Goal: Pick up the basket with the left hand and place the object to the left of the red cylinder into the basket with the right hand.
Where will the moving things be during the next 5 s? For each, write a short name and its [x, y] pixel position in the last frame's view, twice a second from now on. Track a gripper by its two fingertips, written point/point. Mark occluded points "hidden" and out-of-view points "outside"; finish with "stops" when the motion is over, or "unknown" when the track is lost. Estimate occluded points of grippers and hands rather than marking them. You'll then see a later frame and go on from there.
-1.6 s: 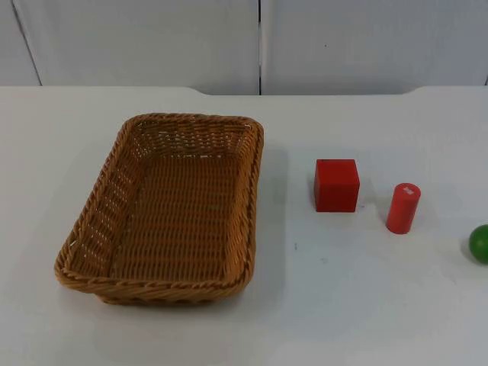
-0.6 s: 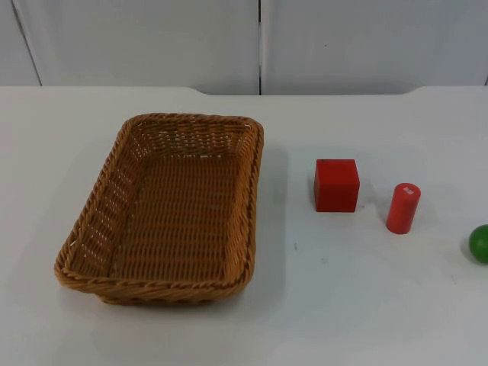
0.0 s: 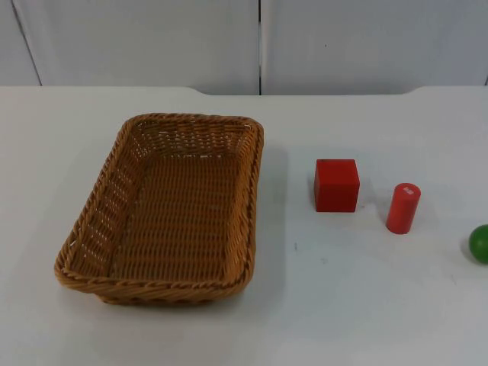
left gripper: outside outside outside outside outside [42, 56]/[0, 69] [75, 55]/[3, 67] [103, 99]/[20, 113] [124, 138]/[48, 153] [141, 176]/[72, 191] [145, 200]/[77, 213]

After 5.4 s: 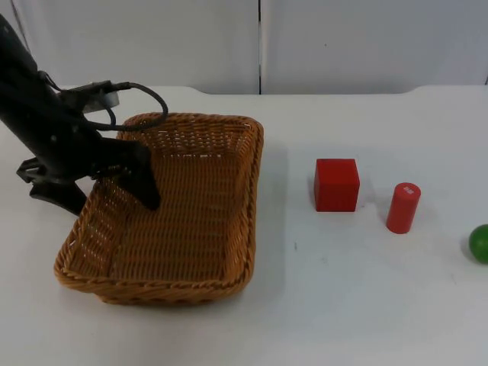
brown wicker basket: [171, 211] [171, 211] [171, 211] [167, 215] [172, 208] [160, 182] [124, 164] [114, 115] stops
left gripper: [156, 206]/[87, 212] [144, 208]/[89, 211] [130, 212]/[96, 209] [123, 211]/[104, 205] [125, 204]/[104, 197] [110, 175]/[82, 169] [59, 149]/[23, 143] [33, 98]/[0, 91] stops

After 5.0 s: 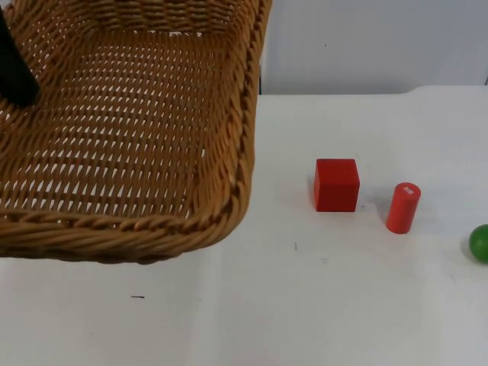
brown wicker basket: [112, 117] [112, 117] [112, 117] [112, 117] [113, 117] [116, 114] [120, 112] [121, 110] stops
left gripper: [30, 99]/[0, 93] [30, 99]/[0, 93] [30, 99]/[0, 93] [30, 100]/[0, 94] [31, 99]/[0, 93] [34, 97]/[0, 91] [37, 95]/[0, 89] stops
right gripper: outside outside outside outside [463, 68]/[476, 48] [403, 128]/[416, 98] [343, 187]/[356, 149] [318, 204]/[335, 165] [321, 213]/[337, 171] [328, 215]/[339, 172] [331, 208]/[339, 174]

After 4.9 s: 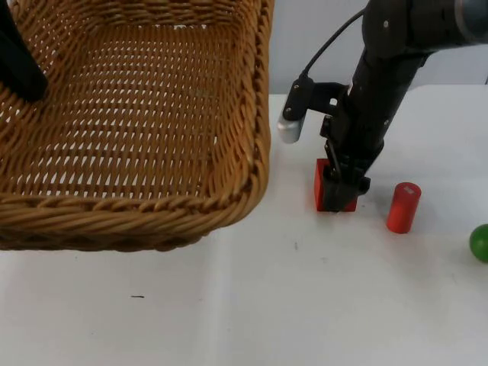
red cube: [336, 185] [340, 180] [359, 103] hidden hidden hidden hidden [163, 15] [163, 24] [149, 33] [139, 37]
right gripper: [331, 210]/[339, 175] [333, 201]/[342, 171] [350, 125]/[361, 94] outside outside outside outside [137, 33]/[176, 8] [137, 44]/[176, 17] [127, 30]/[175, 8] outside

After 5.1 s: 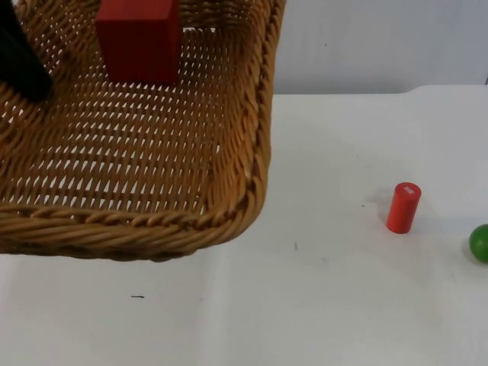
brown wicker basket: [123, 113] [123, 113] [123, 110] [128, 127] [147, 157] [152, 171] [157, 186] [160, 201] stops
red cube: [139, 37] [139, 37] [140, 34] [151, 59] [170, 101] [172, 123] [173, 145] [174, 163] stops
left gripper: [43, 94]/[3, 88] [43, 94]/[3, 88] [45, 90]/[5, 84] [66, 111]/[29, 103] [93, 146]/[63, 138] [103, 164]/[76, 156] [113, 182]/[90, 175] [119, 198]/[99, 192] [118, 200]/[99, 194] [140, 179]/[84, 194] [141, 146]/[70, 161]

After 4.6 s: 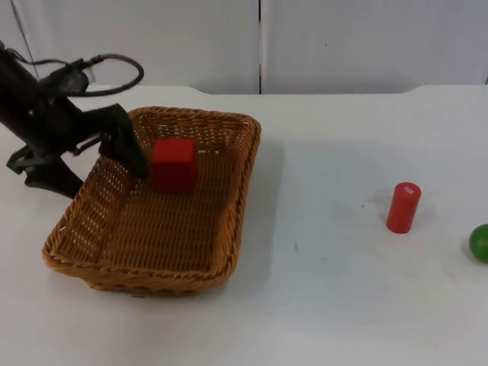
left gripper: [145, 174]/[81, 194] [140, 139]/[67, 153] [136, 104]/[53, 113] [85, 44]/[0, 53] [49, 27]/[0, 38] outside outside outside outside outside outside
right gripper: outside outside outside outside outside outside [252, 54]/[257, 42] [269, 142]/[272, 119] [312, 149]/[315, 124] [405, 116]/[406, 87] [461, 97]/[461, 65]

